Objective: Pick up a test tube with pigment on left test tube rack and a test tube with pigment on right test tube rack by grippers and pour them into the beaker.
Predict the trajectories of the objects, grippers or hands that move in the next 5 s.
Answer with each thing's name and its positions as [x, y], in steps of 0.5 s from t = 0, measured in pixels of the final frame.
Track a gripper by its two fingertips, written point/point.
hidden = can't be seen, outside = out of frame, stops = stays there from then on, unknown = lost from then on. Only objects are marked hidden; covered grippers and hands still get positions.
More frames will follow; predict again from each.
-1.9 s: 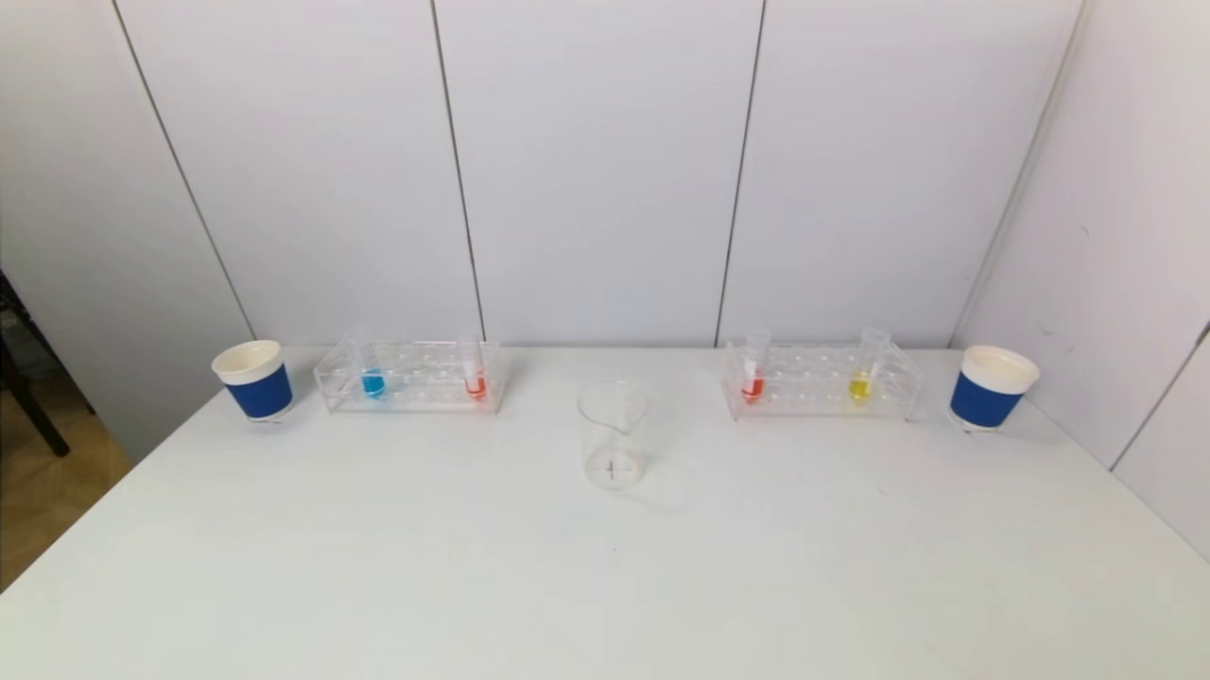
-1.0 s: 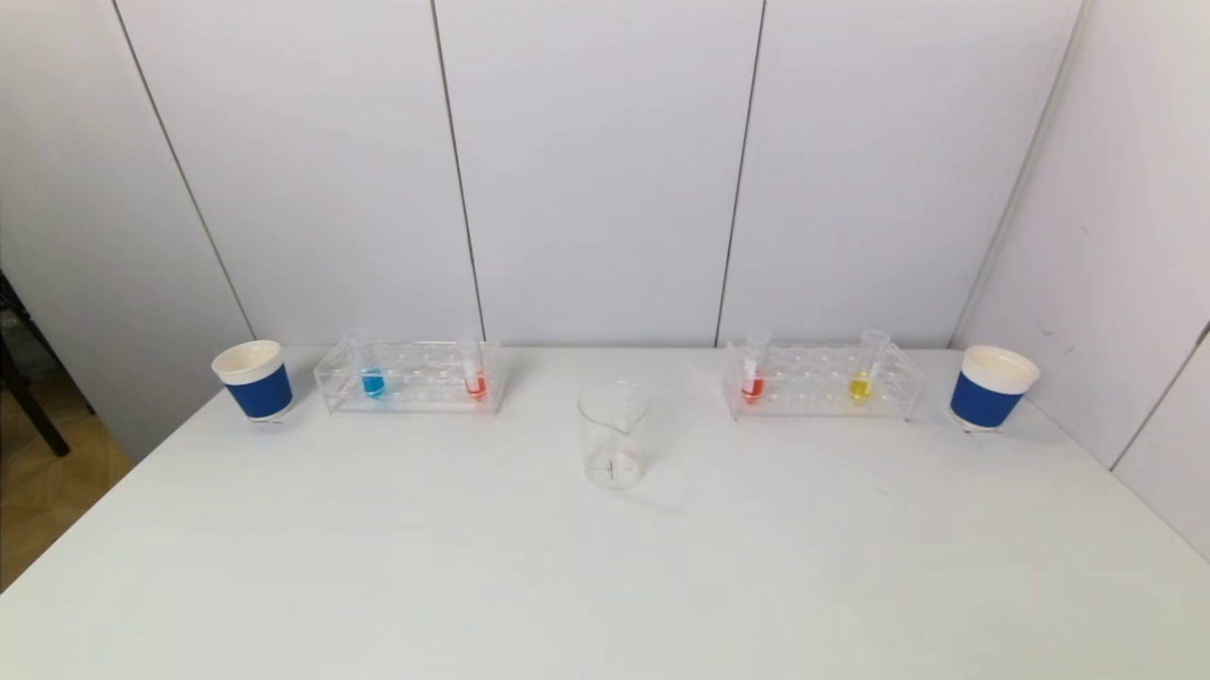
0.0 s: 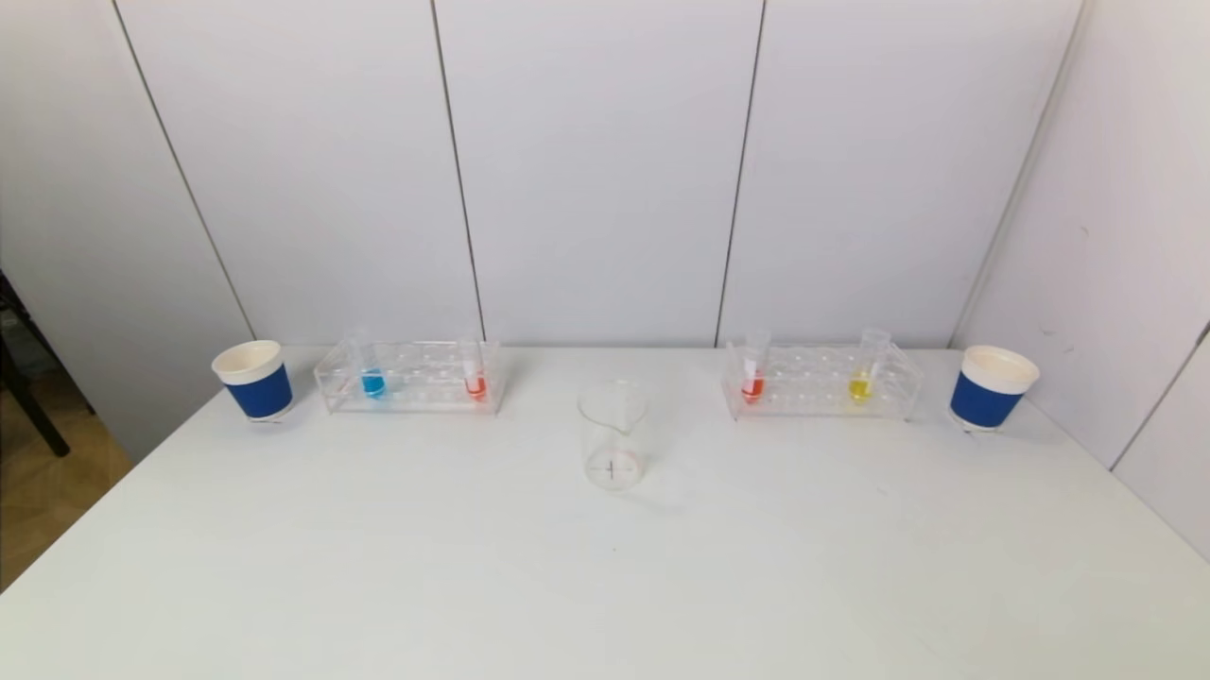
black robot gripper: outside outside outside outside outside outside [1010, 204]/[1114, 176] [954, 236]/[1047, 208] [876, 281]/[960, 250] [810, 314]/[890, 283] [769, 344]/[843, 315]

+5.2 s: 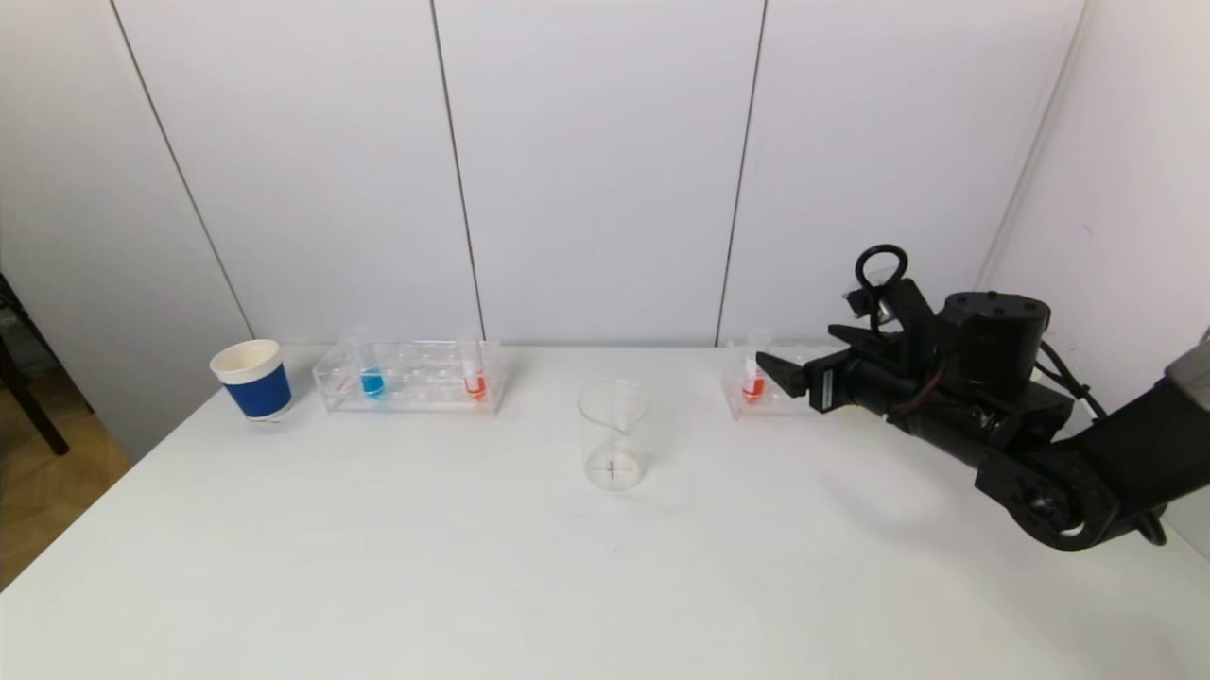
black robot gripper: [756, 357]/[828, 329] [744, 361]/[814, 335] [732, 363]/[801, 340] [730, 359]/[796, 338] [730, 349]/[796, 334] [726, 349]/[794, 334] [732, 348]/[787, 336] [738, 346]/[780, 337] [742, 345]/[776, 338] [743, 343]/[774, 338] [747, 332]/[776, 329]

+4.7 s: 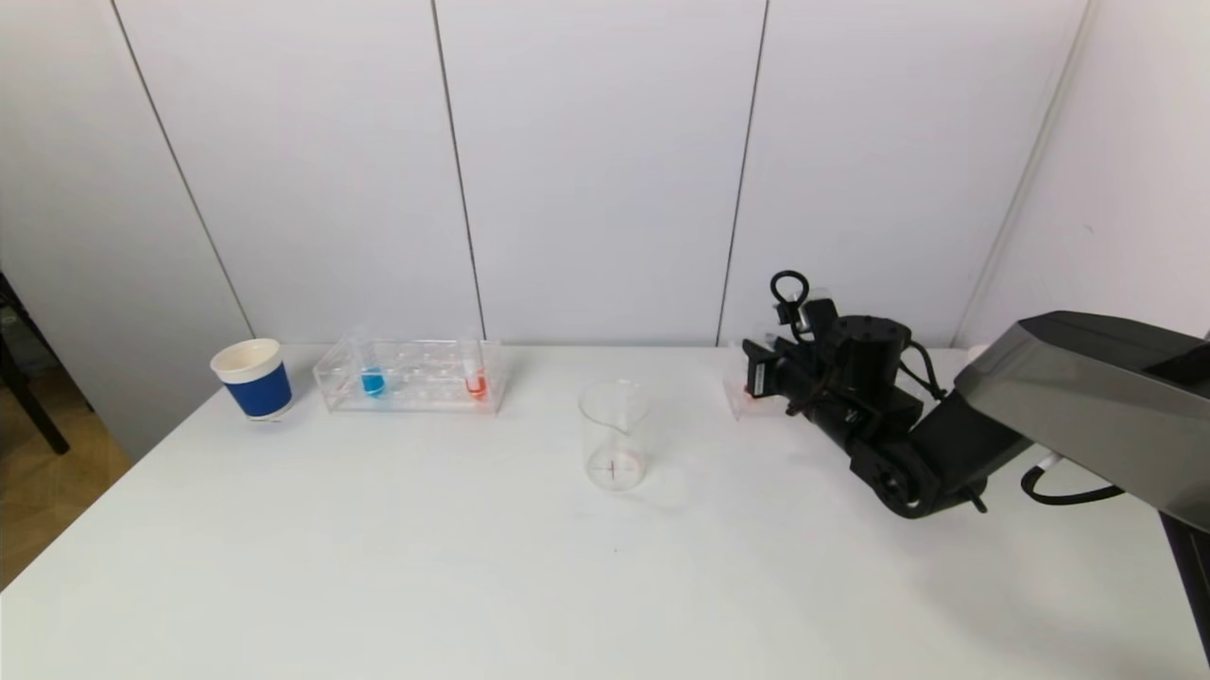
test tube with red pigment: [758, 363] [762, 347] [770, 328] [780, 307] [807, 278] [839, 257] [829, 250] [810, 252] [791, 262] [774, 276] [757, 290]
black robot gripper: [743, 342]/[773, 338] [748, 328]/[777, 324] [756, 308]/[786, 304] [765, 287]/[797, 283] [789, 254]/[824, 248] [817, 229]/[856, 222] [802, 226]/[844, 210] [778, 235]/[819, 210] [758, 251]/[793, 222] [744, 267]/[774, 239] [729, 283]/[755, 256]

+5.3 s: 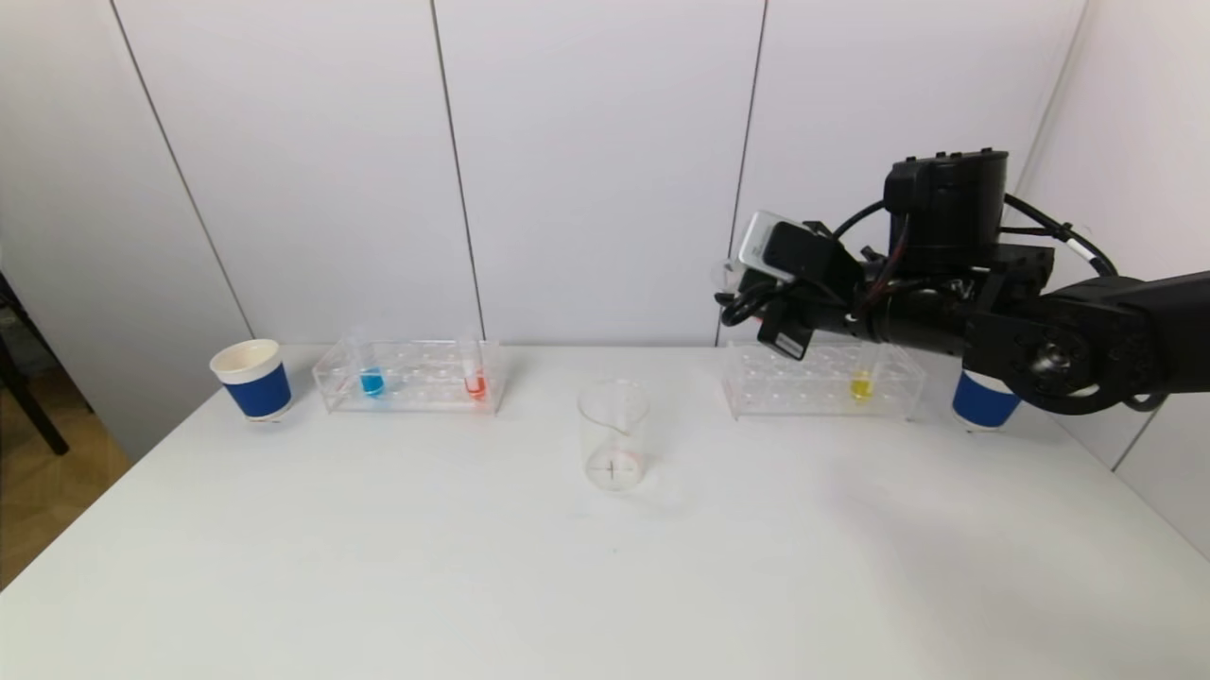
test tube with red pigment: [745, 300] [704, 319] [675, 329] [666, 334] [665, 338] [664, 342] [658, 349] stops
black robot gripper: [717, 297]/[741, 266] [679, 319]/[699, 287] [648, 330]/[666, 298] [640, 337]/[654, 305] [640, 344]/[649, 311] [639, 351]/[643, 317] [634, 363]/[635, 329] [635, 365]/[632, 329] stops

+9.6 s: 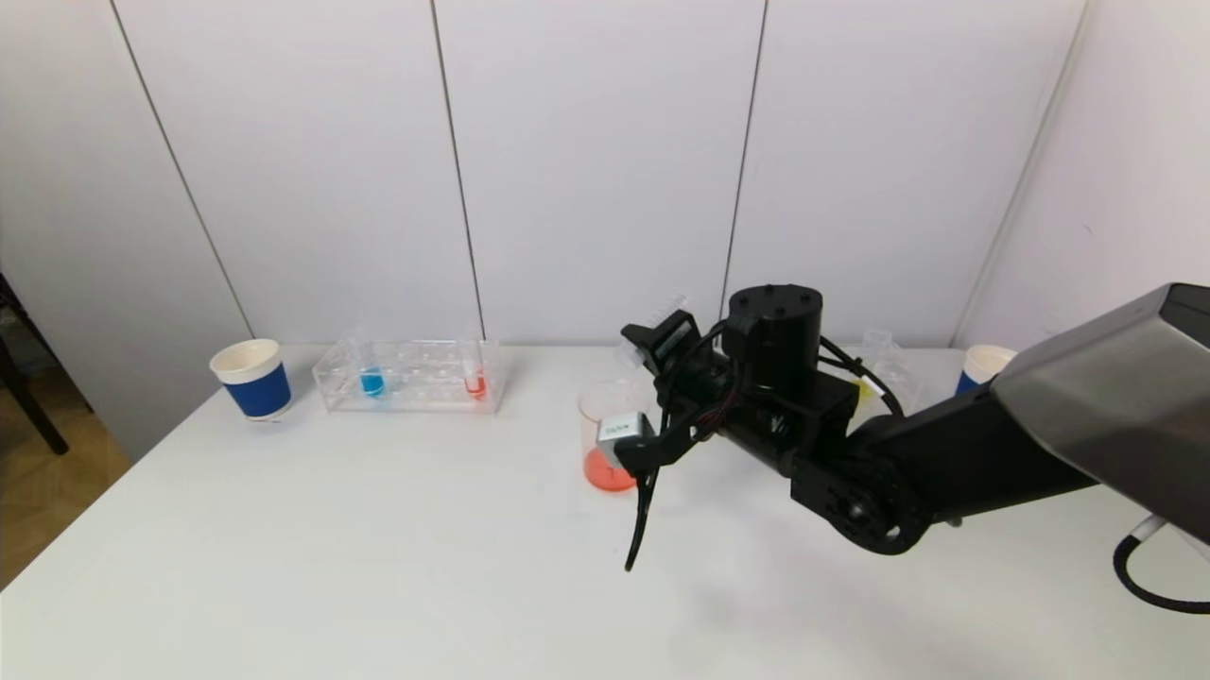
test tube with red pigment: [652, 334] [657, 323] [662, 311] [670, 294] [718, 242] [797, 186] [881, 170] [997, 180] [1063, 202] [1063, 239] [1041, 281]
black robot gripper: [645, 359]/[622, 331] [644, 338]/[632, 308] [643, 317]/[642, 285] [646, 293]/[659, 262] [687, 230]/[716, 212] [771, 163]/[808, 155] [861, 141]/[902, 138] [988, 147]/[1028, 148] [1058, 169]/[1095, 173] [1057, 211]/[1089, 214] [1034, 256]/[1063, 260]

